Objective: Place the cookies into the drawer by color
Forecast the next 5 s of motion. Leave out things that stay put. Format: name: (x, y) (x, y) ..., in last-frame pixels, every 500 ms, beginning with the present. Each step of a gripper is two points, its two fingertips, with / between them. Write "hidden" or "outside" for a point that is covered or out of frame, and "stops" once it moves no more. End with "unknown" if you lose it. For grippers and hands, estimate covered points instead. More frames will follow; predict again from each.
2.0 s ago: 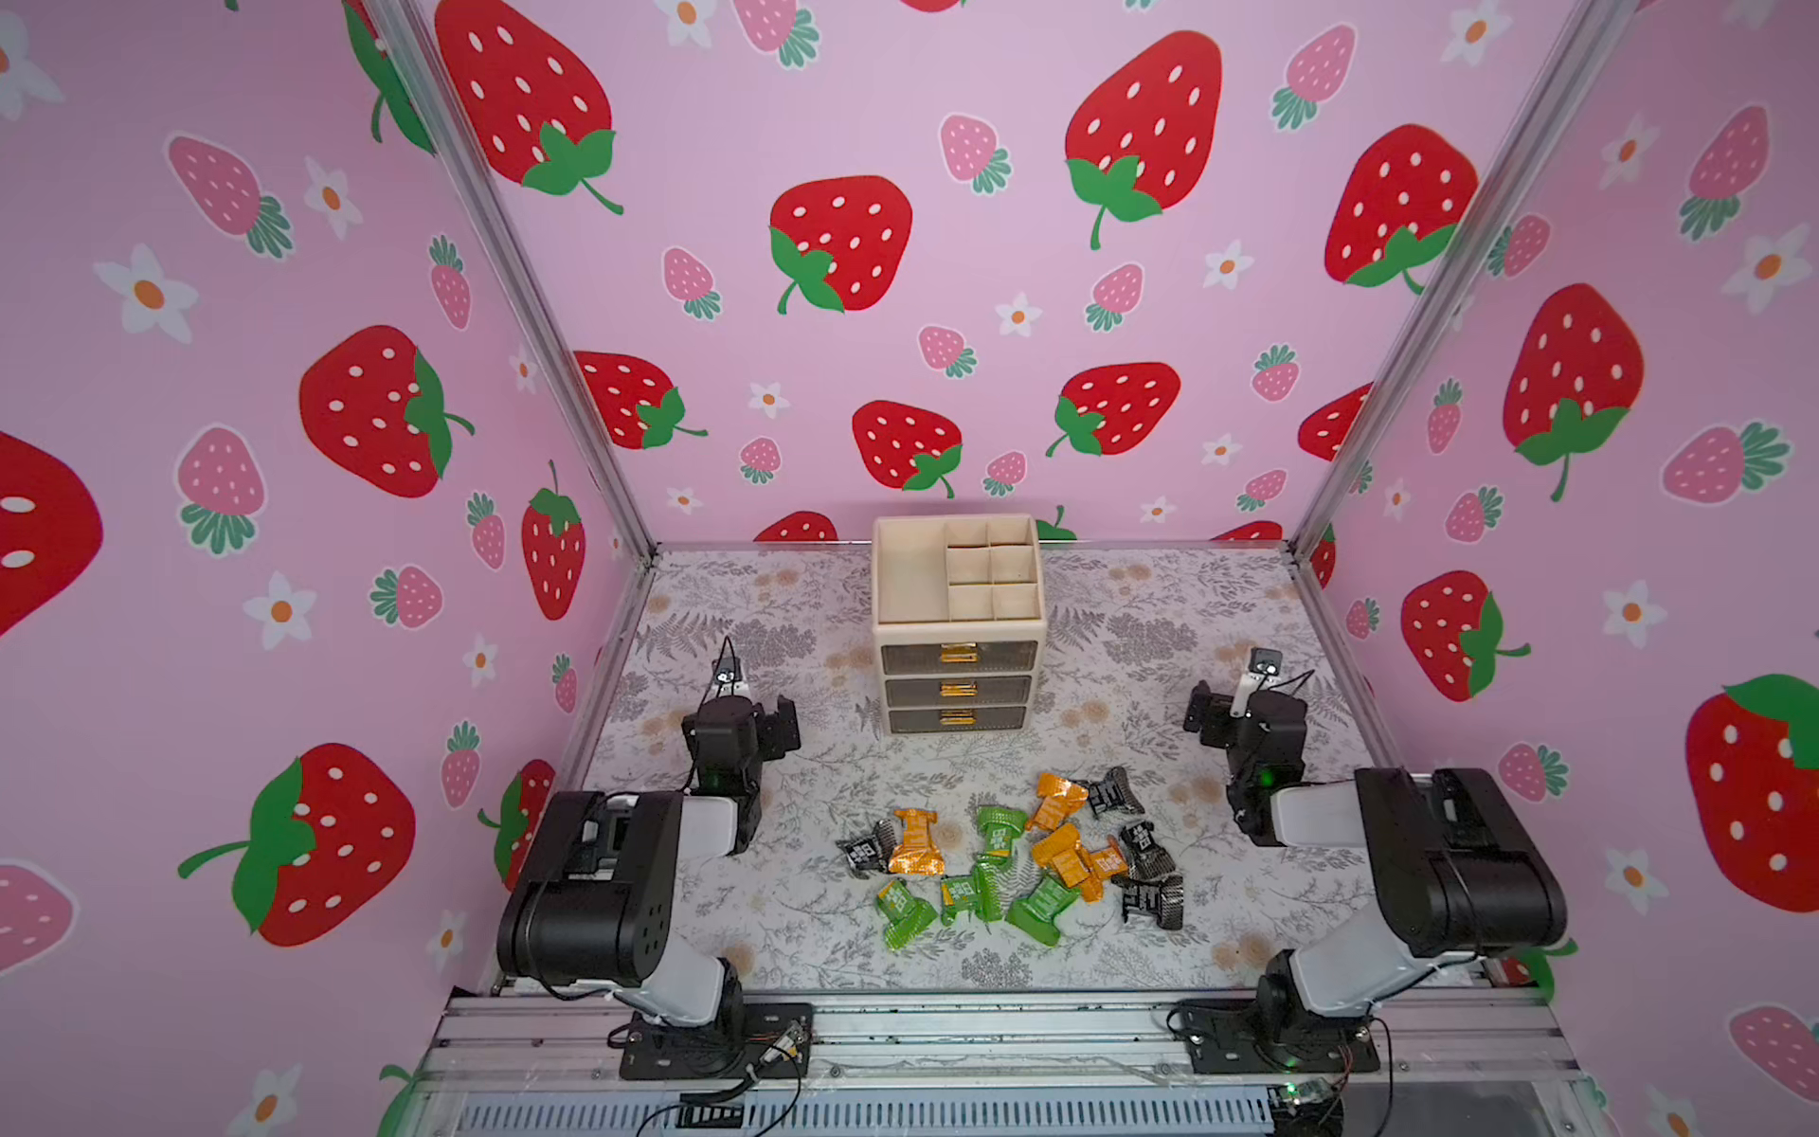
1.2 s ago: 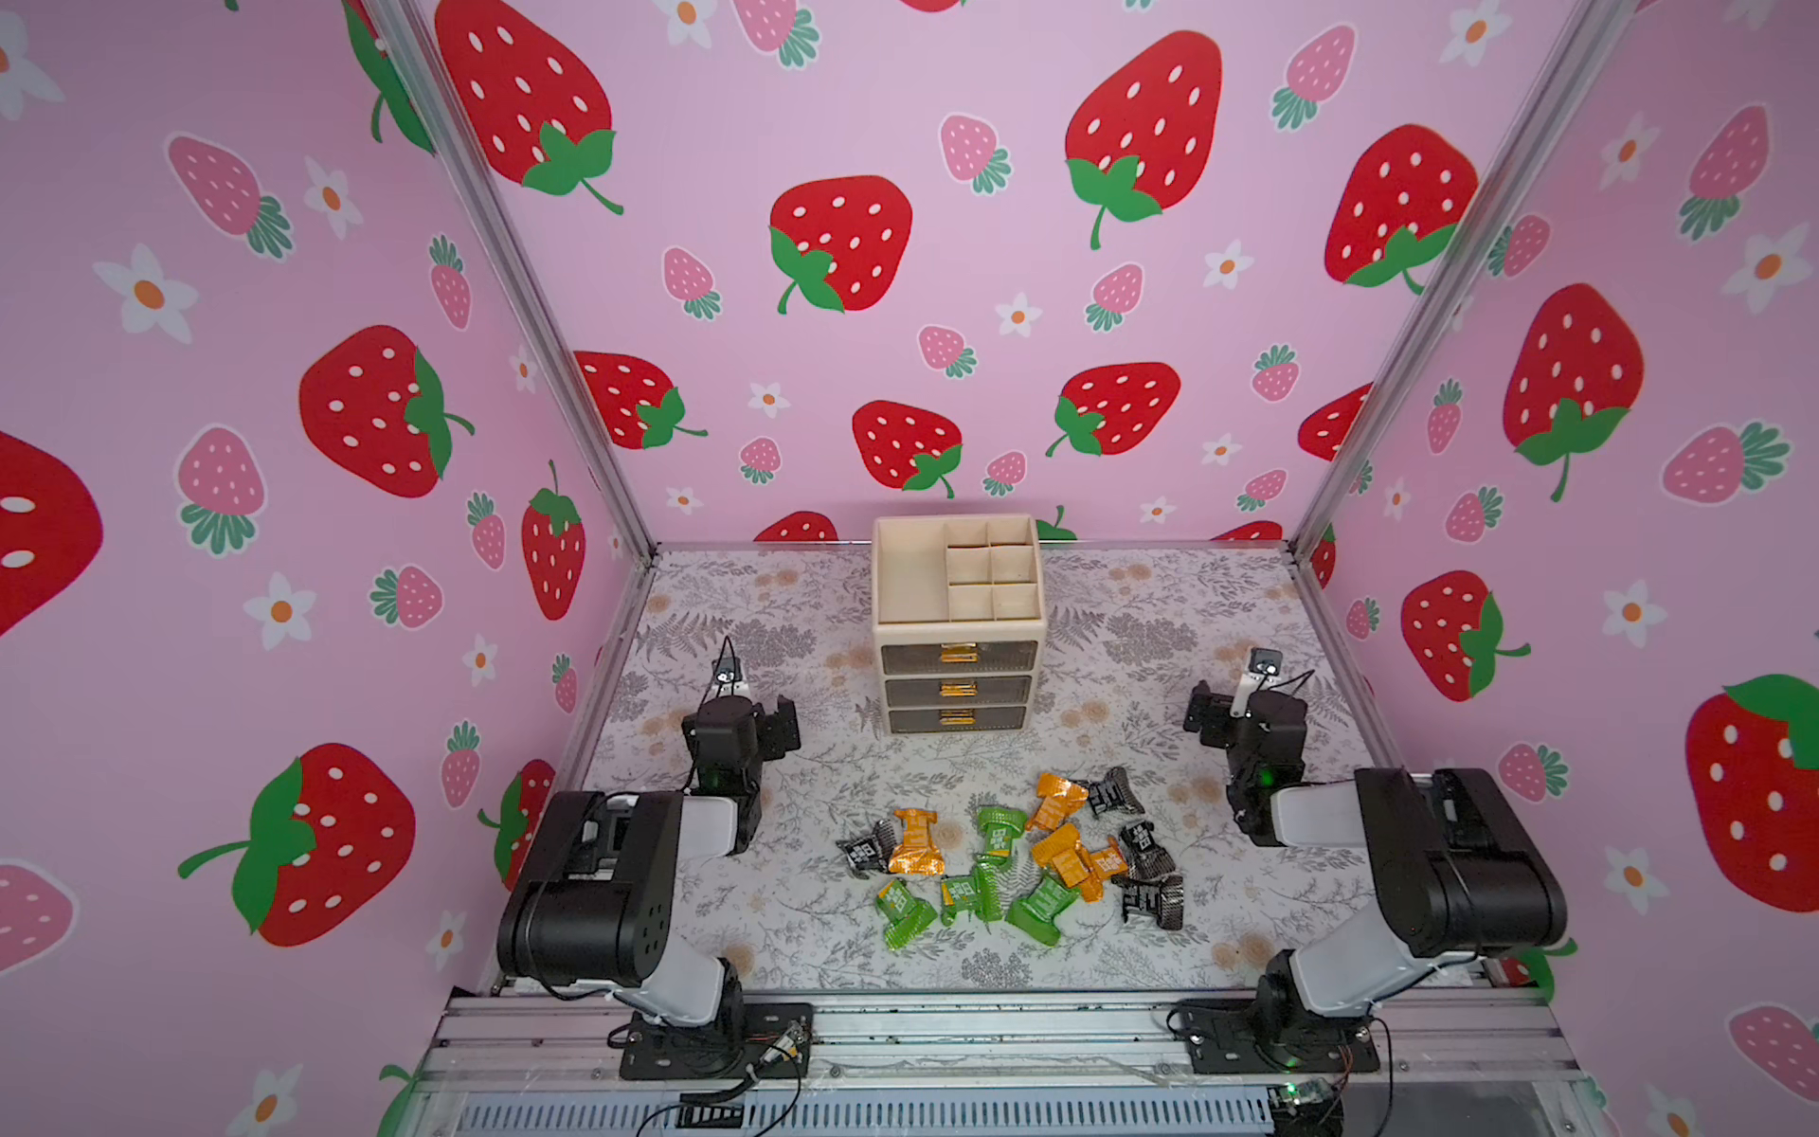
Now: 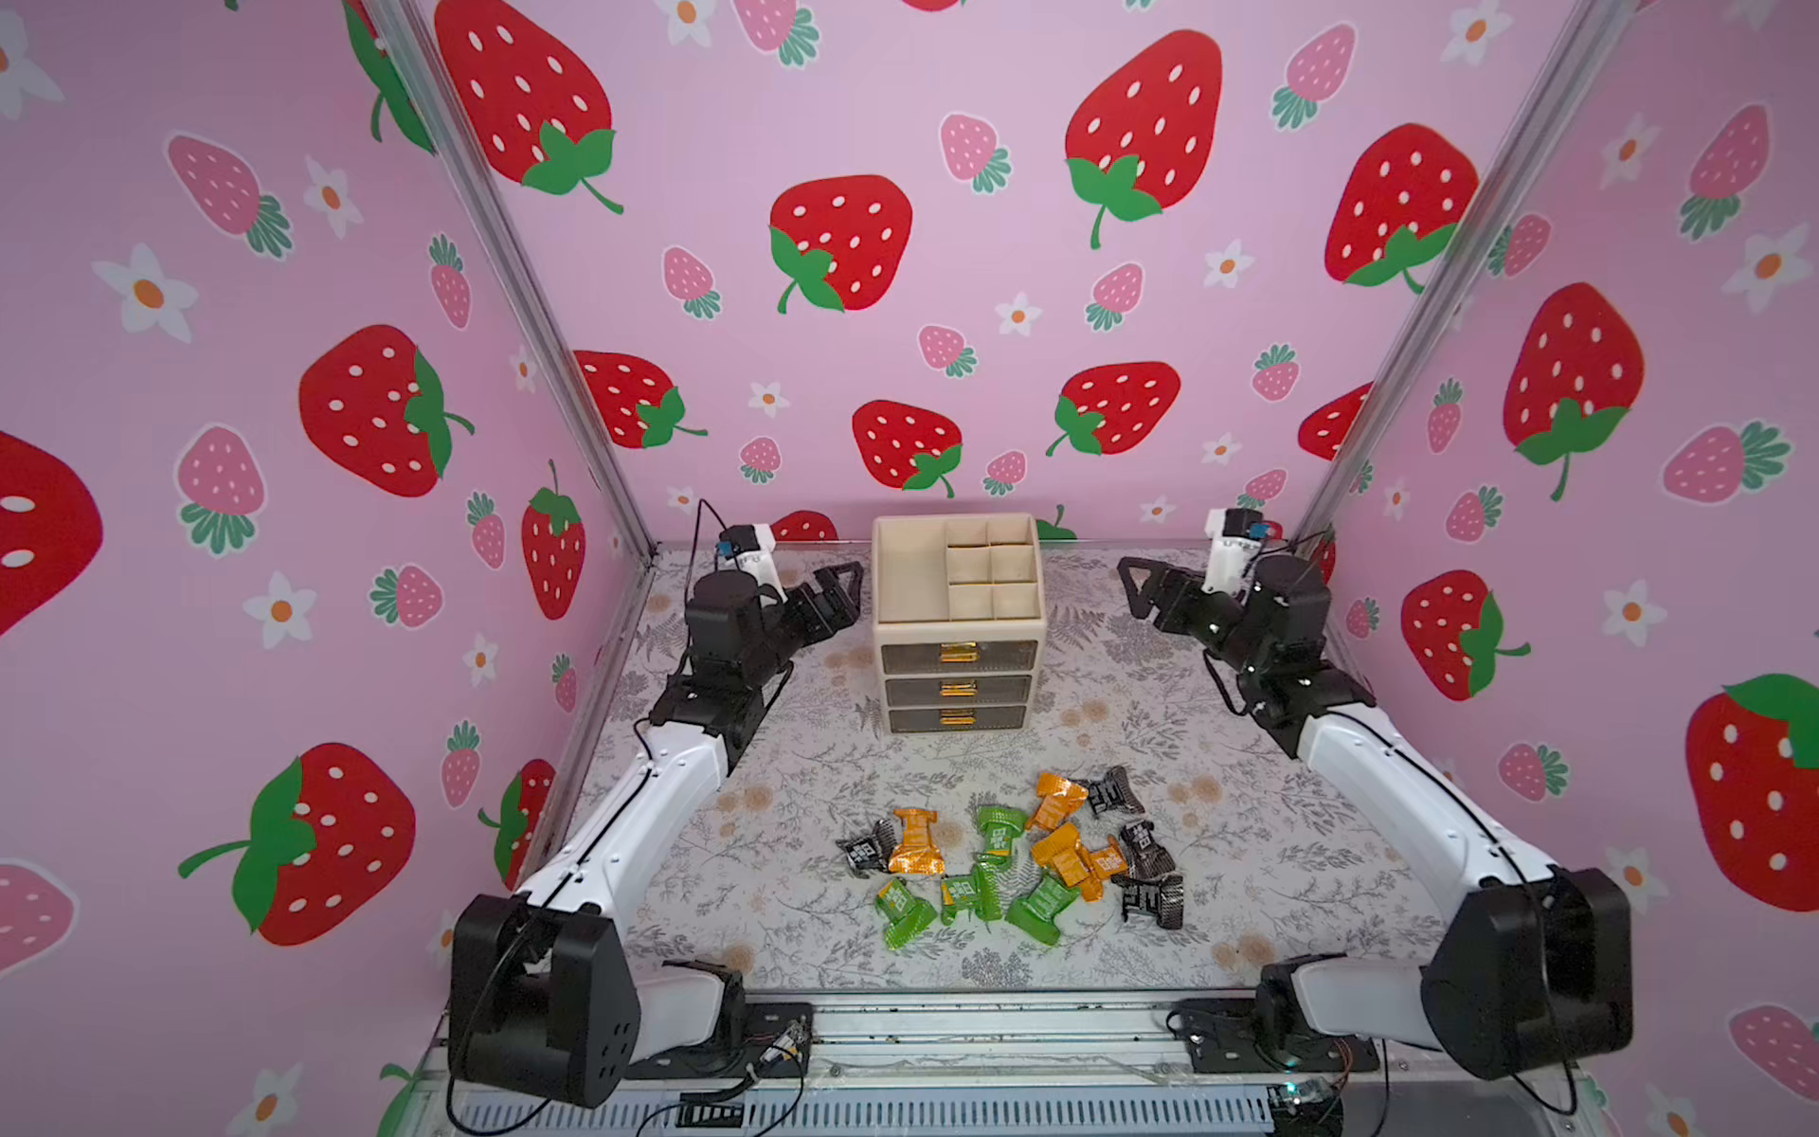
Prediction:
cream drawer cabinet: (958, 617) (958, 617) (963, 603) (966, 600) (970, 596) (973, 594) stops
translucent gray drawer with gold handle: (958, 654) (958, 654) (966, 640) (965, 635) (964, 630) (969, 628) (975, 628) (975, 628) (975, 628) (967, 626) (956, 615)
robot's left gripper: (808, 590)/(859, 569) (871, 576)/(908, 566) (893, 534)/(918, 528) (855, 551)/(899, 529) (898, 667)/(919, 627) (942, 662)/(955, 634) (954, 652)/(965, 632) (949, 649)/(958, 626) (970, 648)/(979, 629) (970, 626)/(974, 616) (960, 615)/(964, 606)
robot's right gripper: (1120, 566)/(1163, 575) (1019, 575)/(1047, 577) (1014, 555)/(1035, 557) stops

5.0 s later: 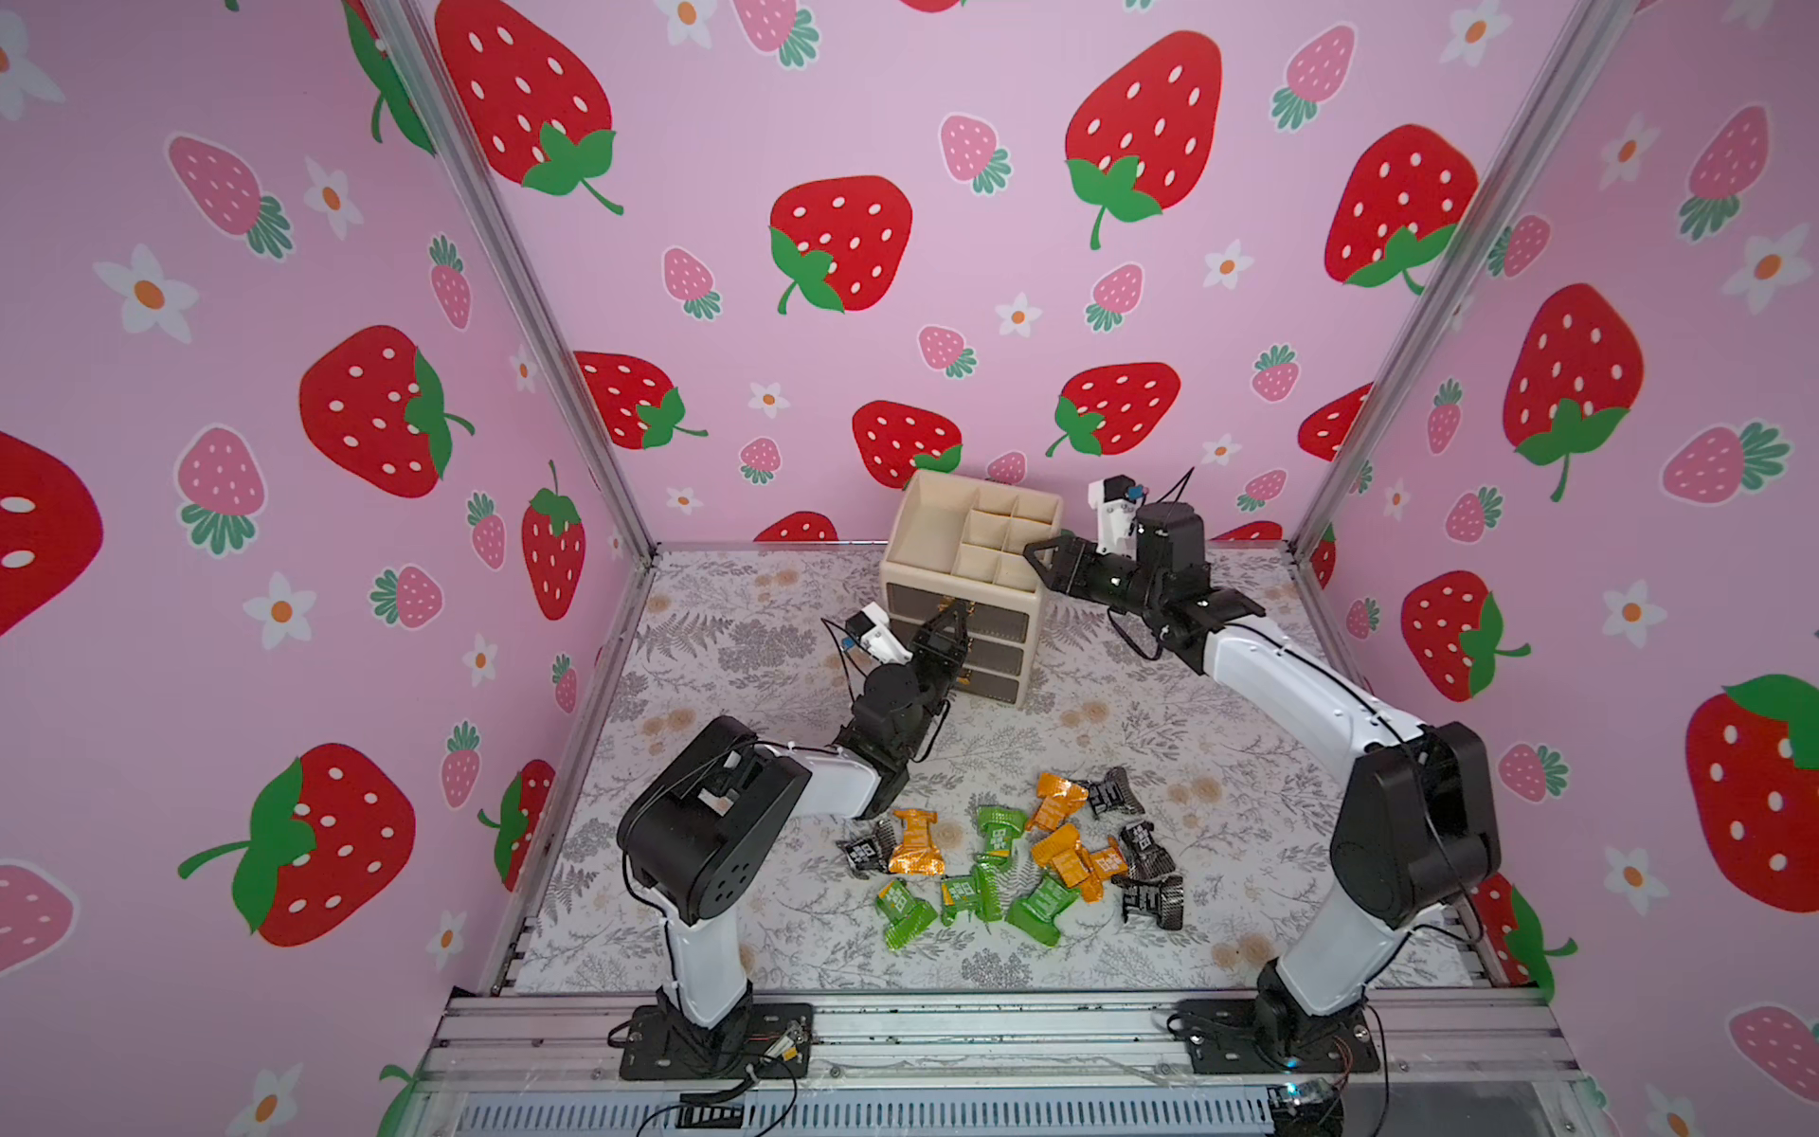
translucent gray drawer with gold handle: (955, 614) (955, 614) (953, 619) (950, 623) (949, 625) (947, 623) (949, 632) (956, 645) stops
robot's left gripper: (960, 613)/(964, 604) (961, 615)/(963, 610) (960, 639)/(962, 633) (954, 632)/(956, 626) (952, 628)/(955, 622) (953, 627)/(955, 622) (949, 645)/(952, 640) (968, 669)/(970, 664) (970, 689)/(973, 684) (963, 707)/(974, 689) (936, 727)/(956, 709)
robot's right gripper: (1023, 561)/(1044, 567) (1023, 557)/(1044, 563) (1016, 561)/(1038, 567) (1016, 565)/(1050, 571) (1010, 576)/(1045, 565) (945, 586)/(972, 560) stops

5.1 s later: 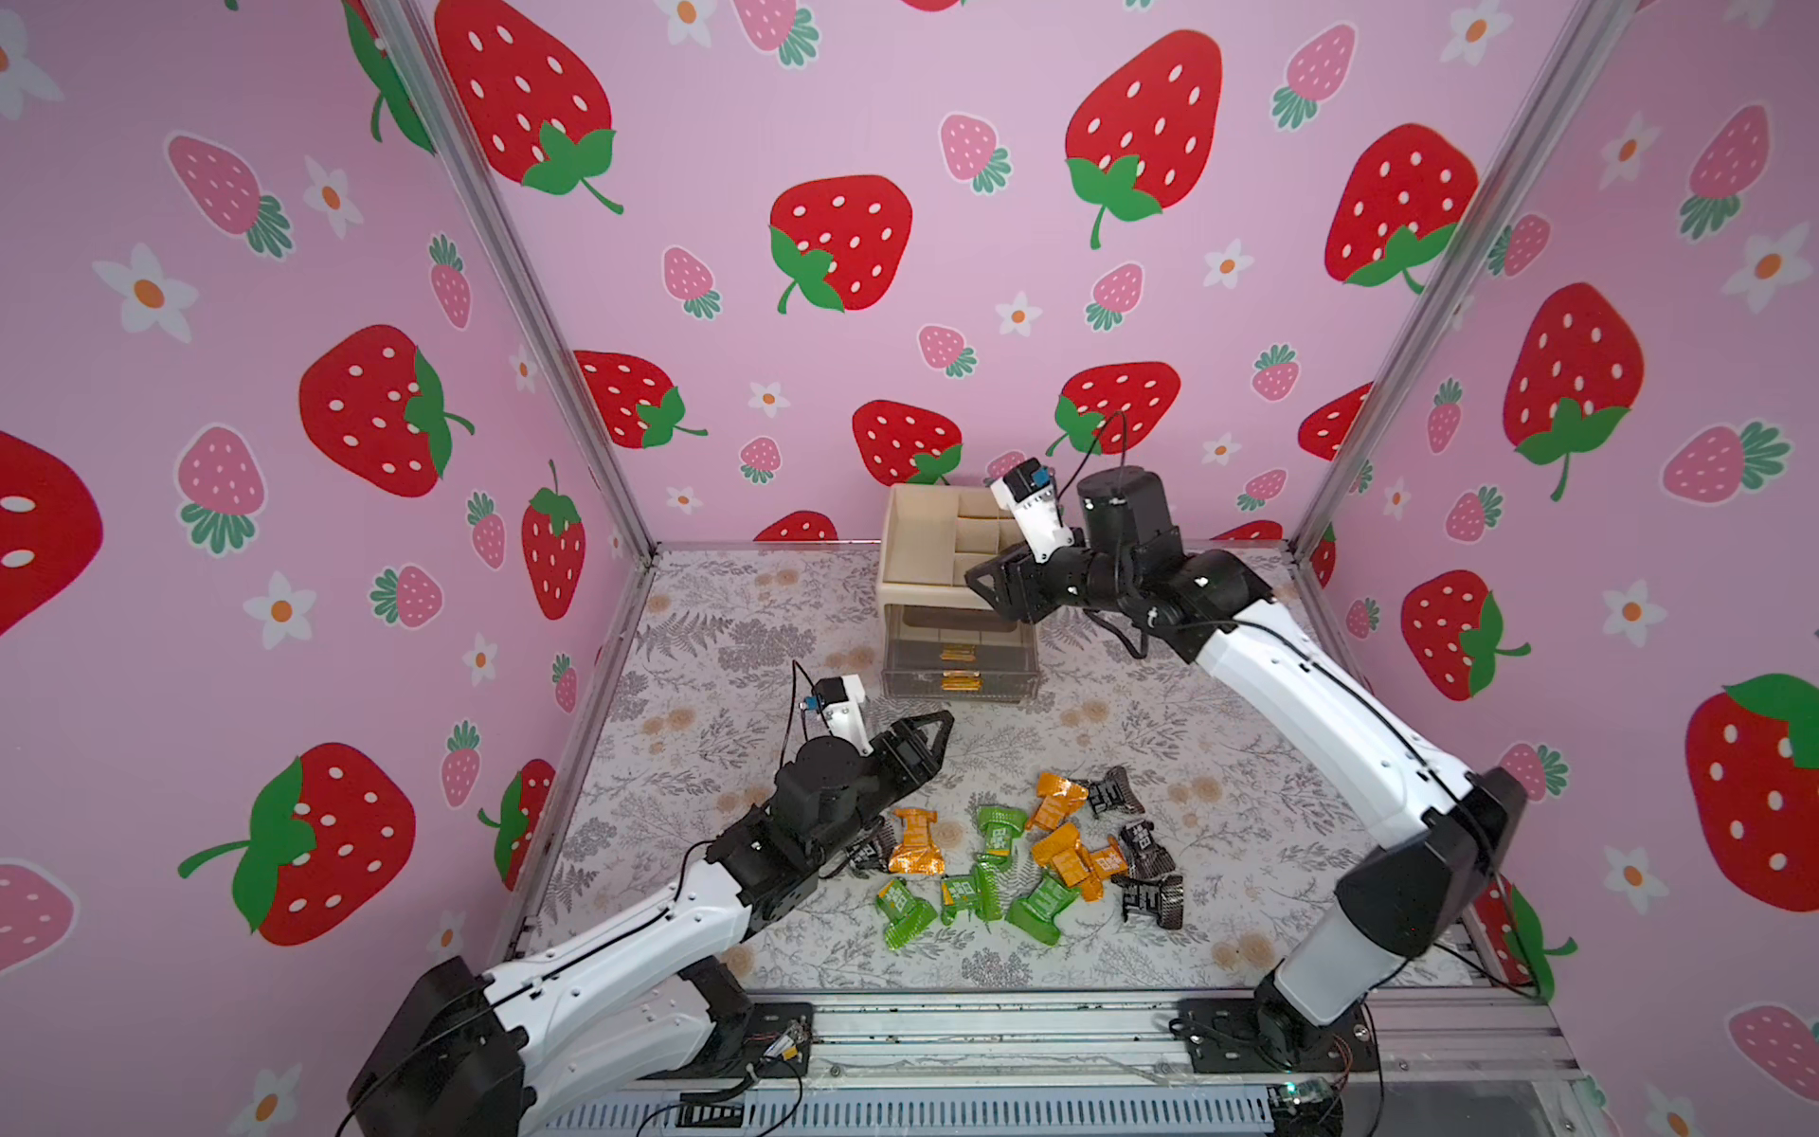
orange cookie packet: (915, 841) (915, 841) (915, 841) hidden hidden hidden hidden hidden hidden (929, 645) hidden
robot's left gripper: (926, 734)/(950, 717) (887, 789)/(932, 784) (883, 834)/(932, 832) (902, 822)/(954, 825) (894, 837)/(947, 842) (907, 838)/(940, 842) (906, 814)/(933, 818) (917, 734)/(946, 738) (923, 624)/(951, 627) (915, 634)/(941, 636) (925, 648)/(949, 651)
robot's right gripper: (967, 580)/(1000, 560) (1090, 758)/(1129, 758) (1058, 805)/(1100, 810) (1057, 801)/(1098, 805) (1055, 801)/(1097, 805) (1060, 804)/(1100, 806) (1057, 791)/(1096, 793) (1053, 711)/(1090, 712) (1031, 652)/(1065, 655) stops

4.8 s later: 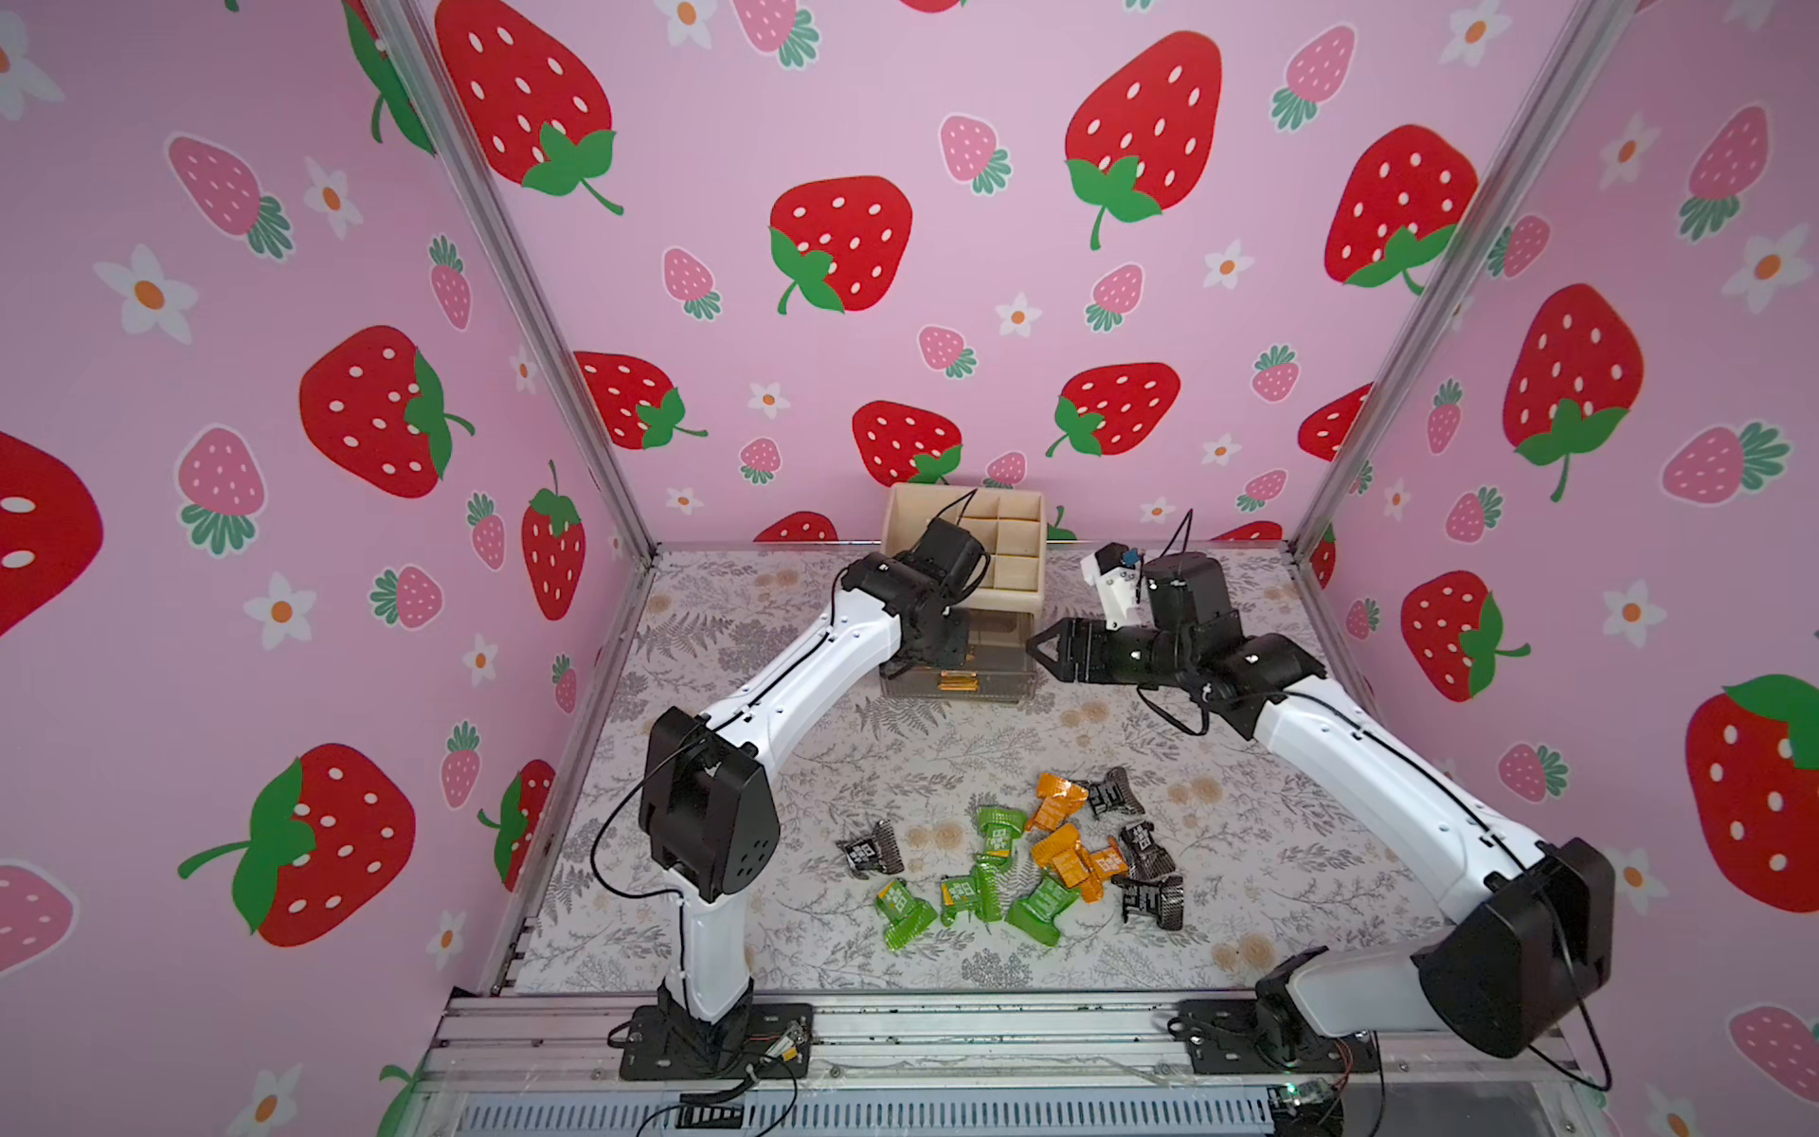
robot's left gripper: (923, 649)/(948, 652) (919, 647)/(949, 650) (919, 645)/(958, 651) (928, 712)/(970, 717) (938, 764)/(977, 770) (932, 767)/(970, 772) (924, 777)/(963, 782) (920, 778)/(959, 783) stops
robot's right gripper: (1027, 647)/(1061, 650) (1029, 652)/(1063, 655) (1047, 661)/(1082, 665) (1065, 776)/(1109, 785) (1035, 806)/(1080, 819) (1009, 793)/(1052, 803) (1020, 812)/(1065, 816) (1028, 819)/(1065, 820) (1016, 828)/(1063, 827) (1019, 826)/(1053, 822) (1031, 817)/(1053, 815)

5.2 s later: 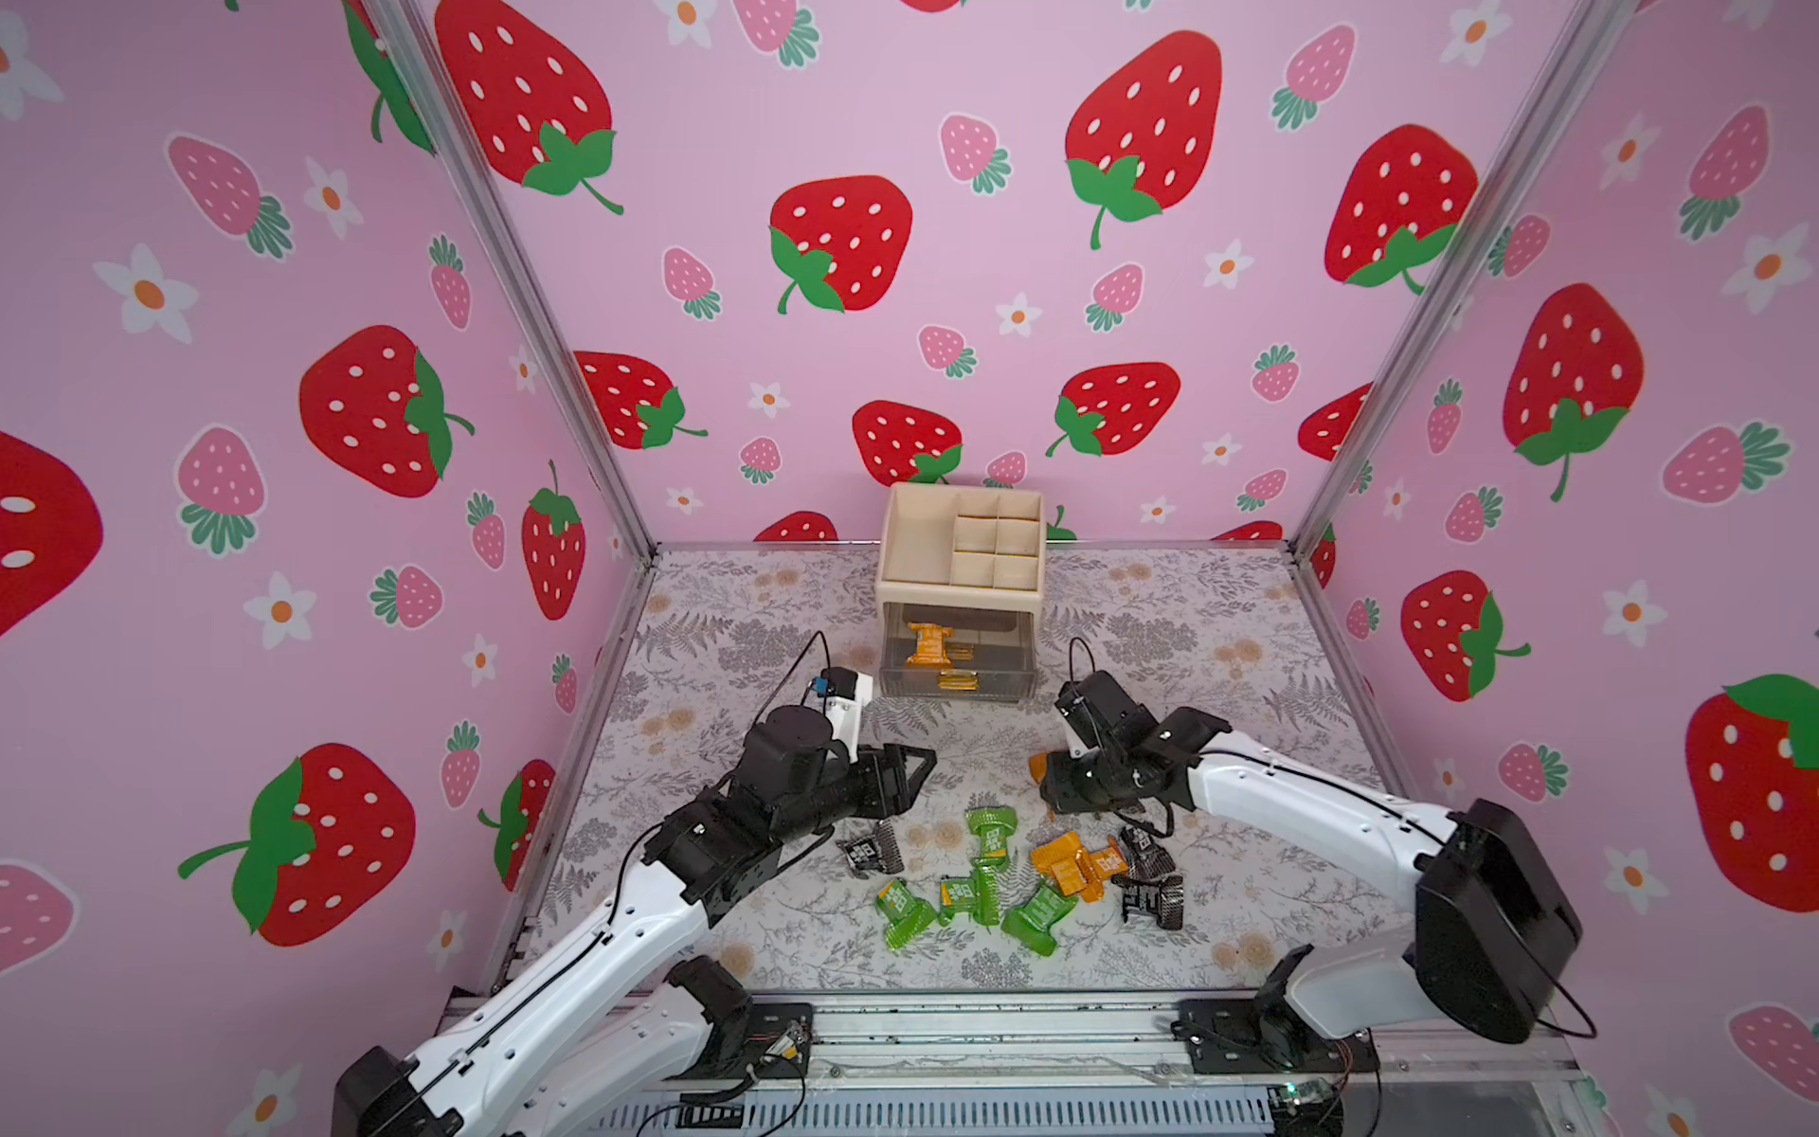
orange cookie packet: (1052, 773) (1086, 651) (1040, 603) hidden hidden hidden hidden (1000, 642) stops
robot's left gripper: (897, 757)/(934, 758) (864, 706)/(896, 698) (852, 694)/(886, 683) (858, 689)/(893, 678) (861, 691)/(896, 680) (862, 691)/(897, 681) (861, 695)/(897, 685) (891, 752)/(932, 757) (938, 839)/(979, 851) (953, 853)/(995, 864) (960, 849)/(1001, 861)
robot's right gripper: (1044, 793)/(1067, 792) (1072, 674)/(1098, 676) (995, 630)/(1020, 631) (983, 646)/(1008, 647) (988, 659)/(1013, 660) (983, 655)/(1019, 657) (980, 635)/(1024, 637) (1066, 726)/(1110, 728) (1090, 867)/(1130, 866) (1055, 874)/(1098, 871) (1049, 881)/(1088, 877)

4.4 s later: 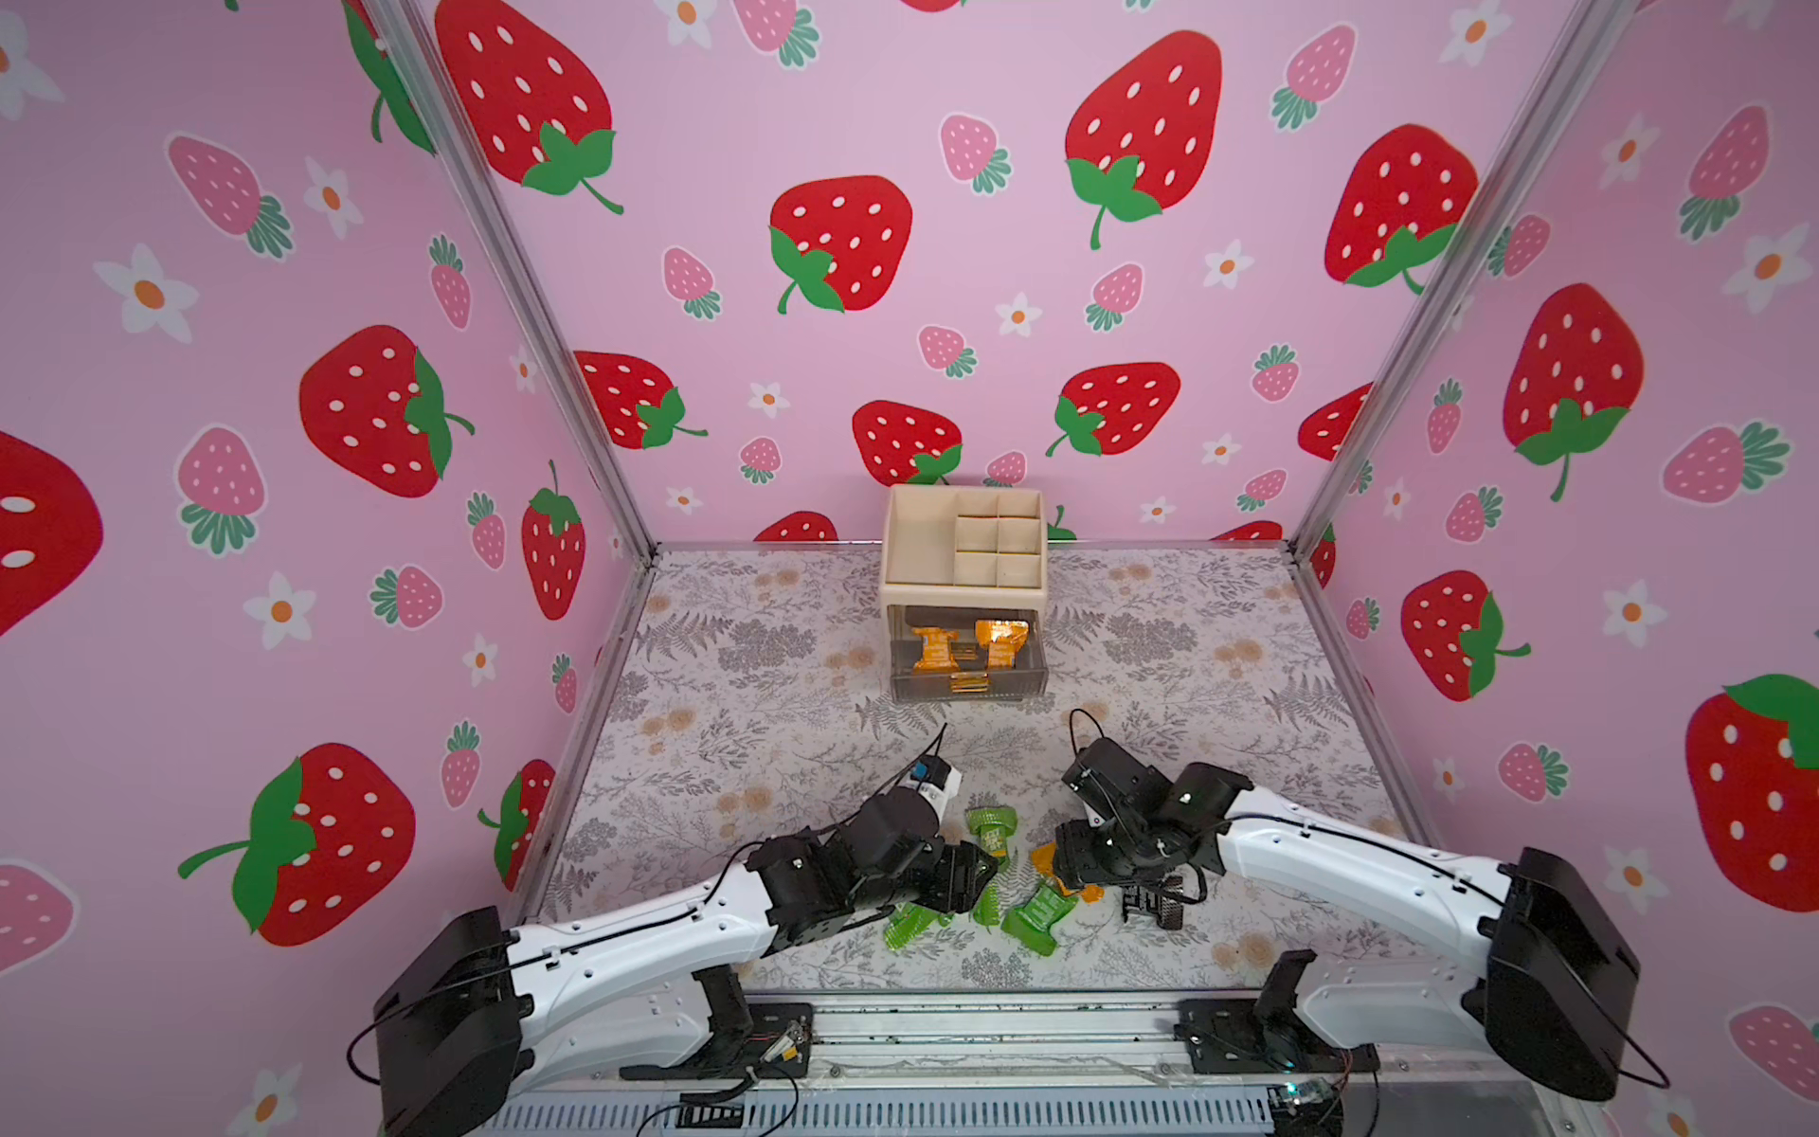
orange cookie packet: (1060, 858) (1059, 857) (1058, 856) (1061, 840) (1070, 750) (1025, 635) (964, 628) hidden hidden (955, 651) (955, 651)
robot's left gripper: (953, 854)/(995, 866) (958, 850)/(1000, 862) (957, 844)/(998, 856) (944, 839)/(987, 850) (907, 785)/(949, 789) (865, 721)/(906, 715) (865, 718)/(908, 713) (869, 712)/(912, 708) stops
robot's right gripper: (1057, 872)/(1100, 869) (1050, 882)/(1089, 878) (1050, 880)/(1082, 877) (1053, 872)/(1080, 869) (1072, 768)/(1100, 767) (1011, 642)/(1040, 642) (958, 650)/(984, 650) (955, 659)/(981, 659) (951, 660)/(977, 660) (934, 663)/(963, 665) (930, 655)/(972, 657)

